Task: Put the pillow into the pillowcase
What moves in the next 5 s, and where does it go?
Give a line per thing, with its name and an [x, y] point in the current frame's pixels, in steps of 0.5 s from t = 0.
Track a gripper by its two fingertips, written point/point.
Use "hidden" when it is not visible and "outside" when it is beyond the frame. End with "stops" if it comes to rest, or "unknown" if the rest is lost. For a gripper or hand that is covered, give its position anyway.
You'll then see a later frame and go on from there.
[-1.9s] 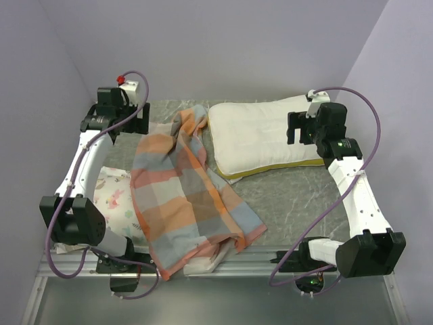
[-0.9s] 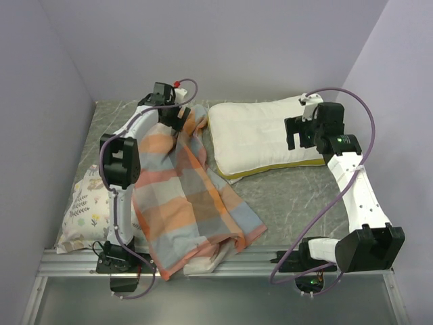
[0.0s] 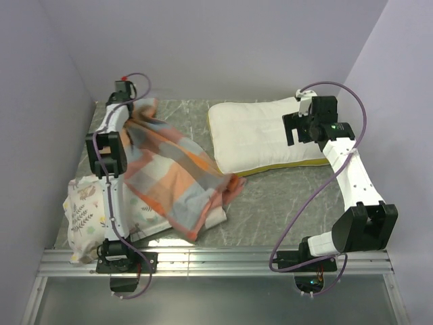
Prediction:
white pillow with yellow trim: [271, 137] [271, 137] [272, 136] [273, 134] [278, 134] [287, 134] [296, 135] [299, 140] [298, 150] [296, 159] [296, 168]
orange and grey checked pillowcase: [173, 169] [166, 164] [164, 163] [164, 163] [164, 162] [164, 158] [164, 155] [164, 147] [164, 143] stops
robot's left gripper: [120, 118]/[120, 118] [117, 115]/[138, 119] [164, 122]/[181, 129] [164, 122]/[181, 129] [164, 131]/[179, 139] [198, 137]/[206, 151] [208, 142]/[208, 142] [211, 83]/[211, 83] [194, 110]/[210, 119] [215, 127]/[230, 139] [210, 148]/[217, 155]
robot's right gripper: [288, 138]/[311, 132] [281, 133]/[302, 127] [253, 127]/[270, 119] [247, 144]/[253, 131] [254, 131]/[254, 131] [283, 113]/[283, 113] [288, 125]/[288, 125] [293, 132]/[293, 132] [289, 148]/[289, 148] [290, 156]/[290, 156] [289, 166]/[289, 166]

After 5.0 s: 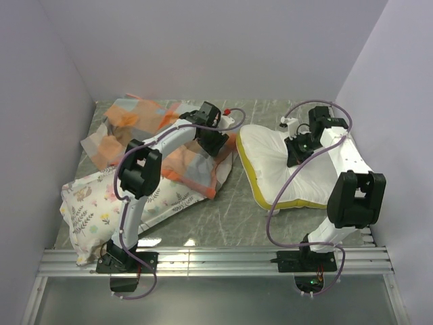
white pillow with yellow trim: [296, 169] [294, 178] [287, 171] [279, 159] [274, 142] [268, 140] [264, 143] [265, 144] [266, 142] stops
robot's left gripper: [210, 148]/[217, 155] [212, 144]/[212, 144] [213, 136]/[213, 136] [215, 136]/[215, 136] [213, 142]/[213, 142] [193, 149]/[203, 159] [187, 149]/[200, 158] [183, 145]/[199, 151] [186, 151]/[201, 158] [194, 152]/[206, 157] [205, 155]/[207, 156]
robot's right gripper: [289, 166]/[289, 166] [281, 179]/[281, 179] [270, 169]/[270, 169] [257, 161]/[257, 161] [255, 137]/[255, 137] [246, 137]/[246, 137] [243, 153]/[257, 144] [227, 176]/[233, 157] [227, 153]/[227, 153] stops

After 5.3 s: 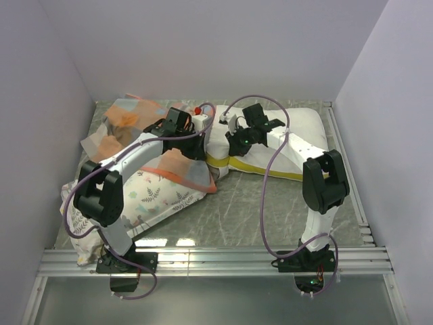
white pillow with yellow trim: [267, 141] [262, 146] [256, 158] [258, 156] [260, 151] [260, 151] [261, 153] [264, 159] [266, 160] [266, 163] [265, 165]
orange and grey checked pillowcase: [156, 139] [157, 141] [158, 145] [158, 145] [158, 144] [158, 145] [158, 146] [158, 146] [159, 147] [159, 149] [159, 151]
robot's left gripper: [206, 159]/[206, 159] [213, 152]/[213, 152] [190, 133]/[201, 136] [187, 108]/[201, 110] [192, 108]/[206, 111] [194, 111]/[208, 113] [201, 119]/[206, 119] [211, 118]/[212, 118] [212, 121]/[213, 121] [209, 116]/[216, 116] [204, 125]/[213, 125]
robot's right gripper: [230, 154]/[230, 154] [213, 150]/[213, 150] [212, 177]/[213, 176] [226, 152]/[236, 143] [231, 122]/[245, 115] [225, 128]/[231, 125] [222, 137]/[222, 137] [217, 141]/[224, 138] [236, 125]/[249, 118] [234, 137]/[234, 137] [232, 138]/[232, 138]

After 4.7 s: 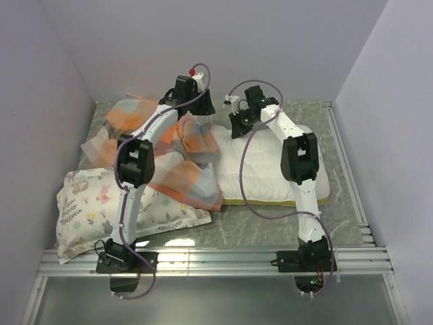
white pillow with yellow trim: [265, 165] [265, 166] [266, 168] [267, 169] [280, 165] [286, 164] [286, 164] [286, 165] [286, 167] [279, 158] [256, 161]
orange and grey checked pillowcase: [159, 150] [159, 152] [160, 154] [163, 154] [181, 140] [189, 133] [187, 133] [186, 133] [178, 132] [170, 133] [164, 143]
robot's left gripper: [209, 112]/[215, 112] [206, 128]/[210, 128] [224, 121]/[224, 121] [246, 118]/[246, 118] [221, 105]/[237, 105] [196, 133]/[210, 143] [186, 158]/[203, 167] [189, 167]/[205, 181] [201, 164]/[211, 172] [231, 168]/[231, 168] [223, 176]/[226, 187]
robot's right gripper: [232, 138]/[232, 138] [231, 137]/[231, 137] [229, 136]/[229, 136] [230, 134]/[230, 134] [257, 124]/[257, 124] [269, 122]/[283, 125] [243, 178]/[257, 163] [250, 170]/[250, 170] [243, 167]/[243, 167] [233, 152]/[234, 152] [218, 170]/[225, 172]

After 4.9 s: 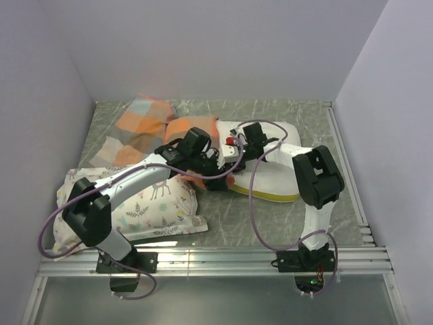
white pillow with yellow trim: [256, 161] [256, 160] [257, 160] [256, 160] [254, 158] [254, 151] [253, 152] [249, 164] stops
floral animal-print pillow: [127, 204] [127, 204] [127, 204] [125, 205] [124, 206] [124, 206] [124, 206] [119, 207] stops
robot's left gripper: [226, 180]/[228, 189] [207, 102]/[222, 112] [207, 117]/[221, 122] [221, 116]/[228, 118] [214, 118]/[227, 122] [202, 111]/[216, 115] [199, 111]/[206, 113] [205, 112]/[218, 116] [210, 117]/[222, 123] [206, 118]/[217, 123] [212, 119]/[224, 124]
robot's right gripper: [218, 171]/[221, 172] [246, 139]/[261, 138] [270, 143]/[286, 148] [270, 148]/[277, 150] [272, 143]/[288, 145] [276, 151]/[291, 155] [276, 153]/[287, 156] [272, 176]/[280, 176] [275, 158]/[292, 161] [273, 164]/[287, 168] [273, 164]/[286, 168]

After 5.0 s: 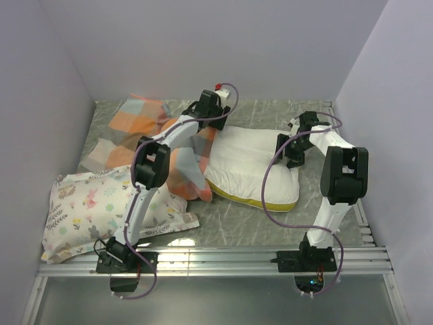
white pillow with yellow trim: [248, 167] [248, 167] [248, 170] [251, 170] [260, 178] [266, 184] [267, 185] [269, 186] [268, 185] [267, 182] [263, 169]
orange and grey checked pillowcase: [158, 147] [158, 147] [160, 146] [173, 134] [183, 136] [189, 137] [188, 139] [190, 143] [191, 148] [191, 148] [189, 134]
robot's left gripper: [212, 119]/[224, 124] [213, 122]/[215, 123] [240, 128]/[240, 128] [266, 131]/[266, 131] [240, 127]/[253, 134] [218, 139]/[229, 154] [225, 151]/[225, 152] [253, 184]/[253, 184] [232, 166]/[238, 175] [173, 124]/[187, 125] [160, 141]/[176, 144]
robot's right gripper: [273, 164]/[286, 168] [274, 164]/[284, 167] [272, 165]/[278, 167] [274, 164]/[277, 166] [283, 156]/[299, 161] [270, 171]/[279, 171] [270, 177]/[270, 177] [264, 174]/[264, 174] [260, 163]/[276, 164] [233, 207]/[244, 187] [237, 192]/[237, 192]

